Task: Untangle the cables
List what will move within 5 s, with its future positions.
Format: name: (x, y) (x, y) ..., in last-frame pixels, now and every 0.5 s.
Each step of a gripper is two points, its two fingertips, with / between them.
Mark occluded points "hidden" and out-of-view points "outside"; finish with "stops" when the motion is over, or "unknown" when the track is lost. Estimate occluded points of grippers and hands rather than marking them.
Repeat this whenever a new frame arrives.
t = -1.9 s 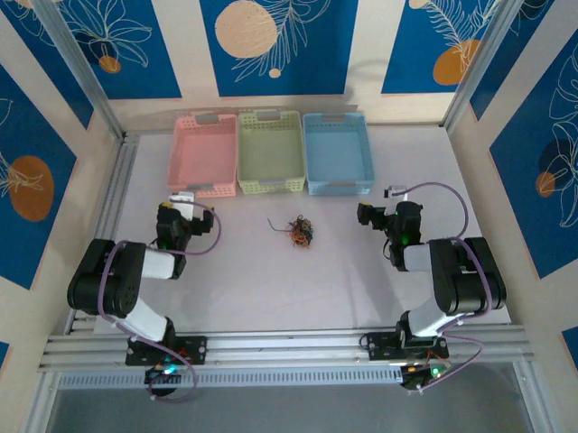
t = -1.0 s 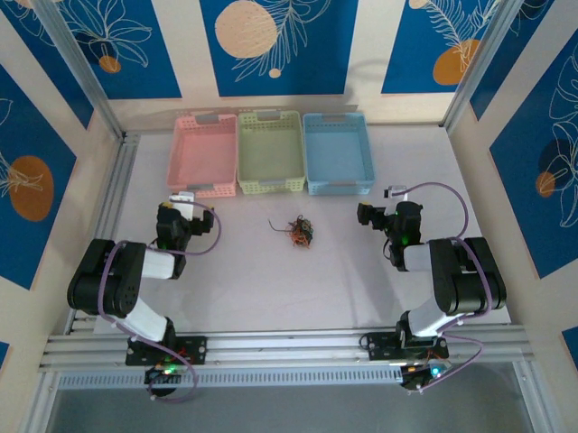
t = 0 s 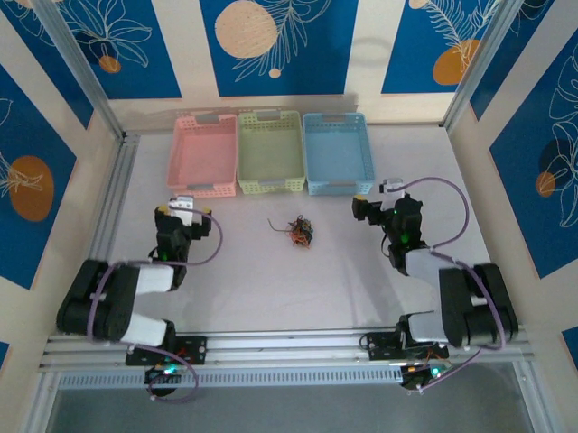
black cable: (295, 229) (295, 229) (295, 229) (295, 229) (293, 229) (288, 231) (283, 235) (281, 236) (270, 241) (247, 253) (243, 259)
orange cable: (301, 235) (301, 235) (301, 235) (301, 235) (300, 235) (296, 237) (291, 239) (288, 240) (277, 246) (252, 261) (247, 267)
green cable: (303, 231) (303, 231) (303, 231) (303, 231) (302, 231) (297, 233) (290, 237) (287, 238) (276, 244) (250, 257) (244, 264)
black cable: (303, 228) (303, 228) (303, 228) (303, 228) (301, 229) (296, 232) (288, 236) (286, 237) (275, 243) (250, 256) (245, 263)
robot's left gripper: (170, 206)/(203, 208) (166, 213)/(197, 205) (189, 232)/(213, 225) (193, 243)/(216, 236) (195, 247)/(217, 238) (216, 243)/(235, 236) (250, 245)/(268, 244) (260, 224)/(271, 223) (255, 219)/(256, 219) (246, 219)/(247, 219) (249, 227)/(250, 227)
robot's right gripper: (359, 196)/(390, 192) (364, 189)/(392, 193) (312, 205)/(335, 208) (287, 226)/(310, 224) (299, 224)/(308, 223) (299, 232)/(300, 232) (291, 229)/(292, 229) (290, 231)/(291, 231) (292, 230)/(294, 230) (287, 227)/(295, 227) (269, 245)/(276, 243)

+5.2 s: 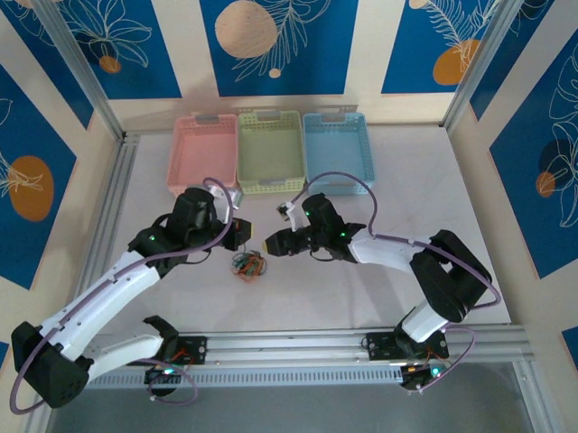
black cable: (247, 260) (252, 263) (250, 258) (250, 257) (250, 257) (249, 257) (240, 252) (231, 247) (222, 242) (217, 235) (180, 247)
orange cable: (251, 267) (252, 270) (250, 264) (249, 263) (249, 263) (248, 263) (266, 258) (284, 252) (303, 246) (306, 243) (307, 242)
green cable: (247, 264) (255, 269) (252, 262) (251, 261) (251, 261) (250, 261) (263, 256) (275, 252) (288, 248) (291, 244) (294, 242)
black cable: (247, 263) (254, 268) (252, 262) (251, 261) (250, 261) (250, 261) (263, 256) (275, 251) (288, 246) (291, 242) (295, 240)
robot's left gripper: (251, 227)/(252, 227) (252, 225)/(253, 225) (256, 228)/(257, 229) (257, 228)/(258, 228) (257, 228)/(258, 228) (256, 227)/(257, 227) (203, 207)/(204, 207) (166, 212)/(168, 212) (111, 208)/(113, 208) (109, 208)/(110, 208) (84, 199)/(86, 199)
robot's right gripper: (264, 247)/(271, 244) (261, 246)/(269, 244) (262, 257)/(268, 255) (260, 257)/(266, 255) (258, 259)/(263, 258) (261, 259)/(261, 259) (286, 242)/(286, 242) (312, 234)/(313, 234) (330, 232)/(331, 233) (336, 233)/(336, 233) (338, 233)/(338, 234)

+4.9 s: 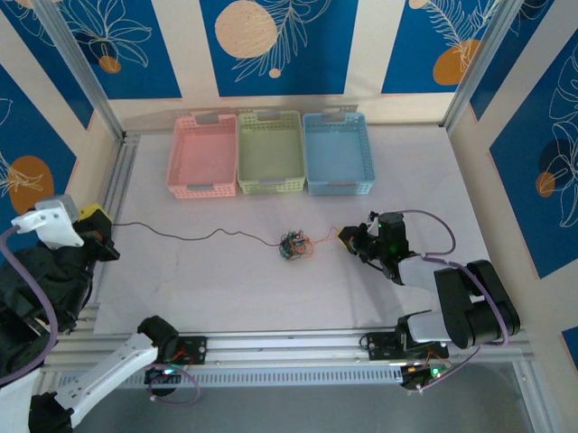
black cable: (209, 235) (102, 280) (150, 241) (209, 196) (257, 127) (269, 153) (278, 164) (278, 167) (283, 176) stops
black cable: (294, 244) (298, 232) stops
robot's left gripper: (98, 204)/(99, 203) (63, 184)/(65, 183) (148, 148)/(149, 148) (199, 99)/(201, 100) (209, 57)/(211, 57) (256, 97)/(257, 97) (263, 138)/(274, 138) (249, 119)/(273, 120) (251, 125)/(274, 127) (271, 191)/(290, 191) (278, 192)/(292, 191)

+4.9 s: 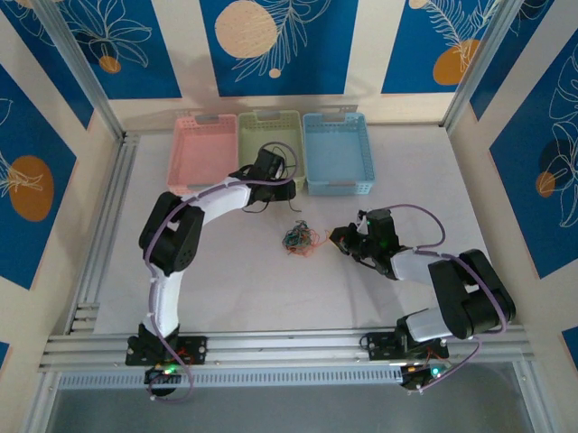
black cable: (283, 176) (282, 169) (281, 162) (279, 157) (275, 154) (271, 151) stops
orange cable: (306, 241) (306, 241) (306, 241) (306, 241) (306, 241) (305, 241) (305, 241) (305, 242) (301, 244) (299, 245) (293, 242)
green cable: (298, 236) (298, 236) (298, 236) (298, 236) (298, 236) (298, 236) (298, 236) (297, 236) (291, 239) (277, 241) (251, 235)
black cable: (299, 234) (299, 234) (299, 234) (299, 234) (299, 234) (299, 234) (299, 234) (298, 234) (291, 236) (276, 239) (249, 234)
robot's left gripper: (277, 192)/(292, 190) (285, 190)/(286, 190) (285, 164)/(286, 164) (275, 139)/(275, 139) (260, 147)/(282, 149) (256, 176)/(279, 179) (279, 240)/(298, 245) (290, 232)/(307, 237) (296, 239)/(297, 239) (270, 241)/(271, 241) (256, 240)/(256, 240)
robot's right gripper: (329, 236)/(329, 236) (328, 235)/(329, 235) (328, 235)/(328, 235) (327, 234)/(327, 234) (326, 234)/(326, 234) (323, 236)/(324, 236) (320, 235)/(320, 235) (320, 235)/(320, 235) (321, 236)/(321, 236) (343, 231)/(344, 231) (350, 238)/(351, 238)

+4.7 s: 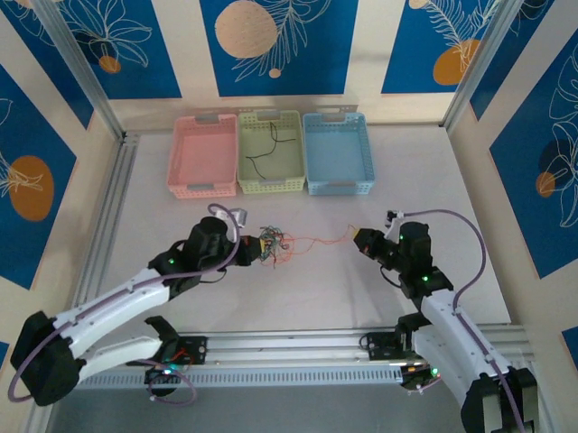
orange cable: (299, 245) (288, 240) (280, 238) (282, 251) (283, 264) (285, 274) (286, 274) (288, 274) (289, 274) (268, 271) (269, 270)
green cable: (271, 242) (237, 230) (212, 223) (221, 235) (229, 246) (236, 255) (235, 256) (235, 257) (234, 258) (209, 253) (211, 248)
black cable: (269, 240) (235, 229) (210, 223) (219, 231) (227, 240) (234, 247) (234, 248) (233, 249) (233, 250) (208, 244) (208, 241)
robot's left gripper: (262, 243)/(262, 243) (242, 238)/(243, 238) (195, 227)/(196, 227) (191, 226)/(192, 226) (227, 230)/(227, 230) (230, 230)/(231, 230) (230, 234)/(231, 234) (230, 234)/(230, 235) (229, 234)/(229, 234) (202, 231)/(202, 231) (203, 232)/(204, 232)
robot's right gripper: (354, 233)/(354, 233) (358, 239)/(358, 240) (377, 246)/(377, 246) (378, 245)/(378, 245) (349, 236)/(360, 242) (286, 263)/(301, 265) (264, 255)/(279, 256) (259, 267)/(273, 266) (260, 274)/(265, 273) (297, 254)/(298, 254) (255, 255)/(267, 253)

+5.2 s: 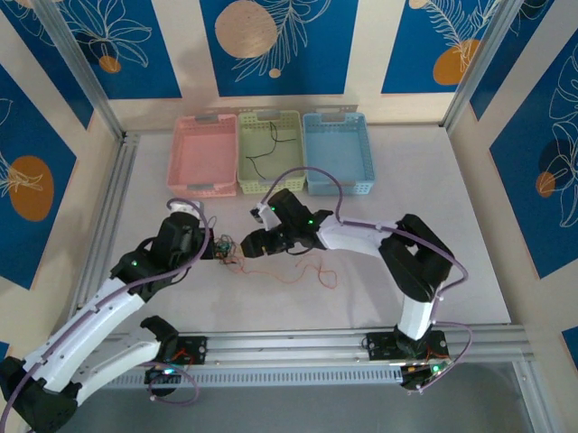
orange cable: (279, 271) (276, 273) (274, 276) (290, 263) (301, 253) (303, 255) (308, 258) (316, 258) (323, 260) (330, 262) (337, 265)
green cable: (223, 248) (221, 251) (219, 253) (236, 246) (235, 249) (222, 258) (219, 264) (231, 263) (239, 261) (245, 260) (251, 258)
black cable: (219, 242) (218, 244) (217, 245) (225, 239) (218, 240) (198, 248) (186, 253) (190, 253) (193, 251) (195, 249) (198, 248)
robot's left gripper: (208, 231)/(208, 231) (212, 230)/(213, 230) (214, 228)/(214, 228) (208, 229)/(209, 229) (187, 230)/(188, 230) (159, 228)/(160, 228) (136, 236)/(137, 236) (128, 237)/(128, 237) (116, 230)/(117, 230) (108, 224)/(109, 224) (111, 224)/(112, 224)
robot's right gripper: (242, 253)/(254, 250) (242, 276)/(253, 273) (245, 279)/(247, 279) (261, 274)/(262, 274) (316, 247)/(316, 248) (332, 240)/(332, 240) (345, 242)/(346, 242) (362, 241)/(362, 241) (390, 242)/(390, 242) (396, 244)/(396, 245) (412, 251)/(412, 251)

